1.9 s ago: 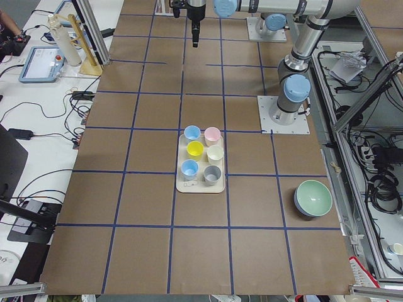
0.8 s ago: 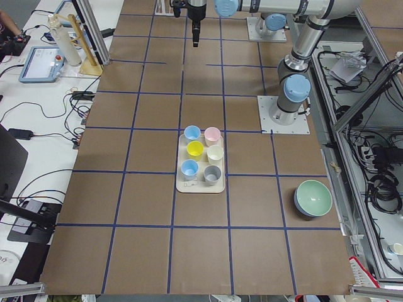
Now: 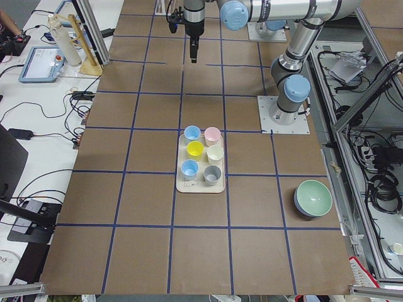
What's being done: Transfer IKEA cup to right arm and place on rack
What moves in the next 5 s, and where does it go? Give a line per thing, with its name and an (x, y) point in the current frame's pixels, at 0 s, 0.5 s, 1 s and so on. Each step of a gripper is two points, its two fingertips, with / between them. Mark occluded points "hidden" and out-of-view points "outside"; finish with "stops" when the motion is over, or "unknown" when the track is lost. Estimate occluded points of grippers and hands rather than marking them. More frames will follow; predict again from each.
grey cup: (212, 175) (212, 175) (212, 175) (212, 175) (212, 175) (212, 175) (212, 175) (212, 175) (212, 175) (211, 150) (210, 125)
robot's left gripper: (194, 62)/(196, 48) (192, 87)/(196, 71) (189, 124)/(197, 107) (190, 162)/(201, 145) (197, 183)/(210, 168) (200, 189)/(212, 174) (202, 192)/(213, 176) (204, 190)/(211, 180) (208, 185)/(208, 185) (205, 181)/(206, 180) (207, 149)/(207, 148)

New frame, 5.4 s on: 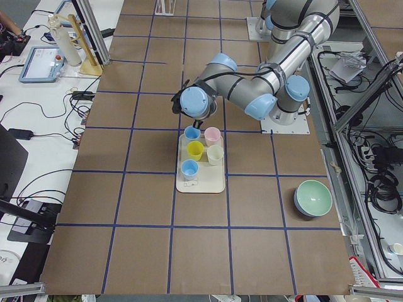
grey cup: (209, 108) (201, 62) (194, 17) hidden hidden hidden hidden hidden hidden hidden hidden
robot's left gripper: (203, 112)/(204, 111) (194, 65)/(194, 65) (193, 24)/(193, 23) (195, 6)/(195, 6) outside outside outside outside outside outside outside

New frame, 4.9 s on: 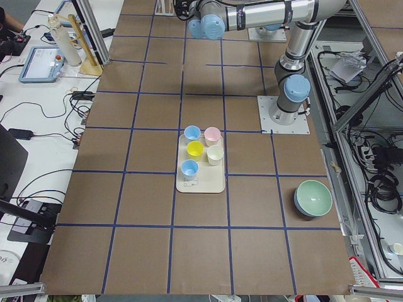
robot's left gripper: outside outside outside (200, 32)/(204, 12) (196, 48)/(198, 33) (187, 48)/(187, 34) (184, 46)/(184, 34) stops

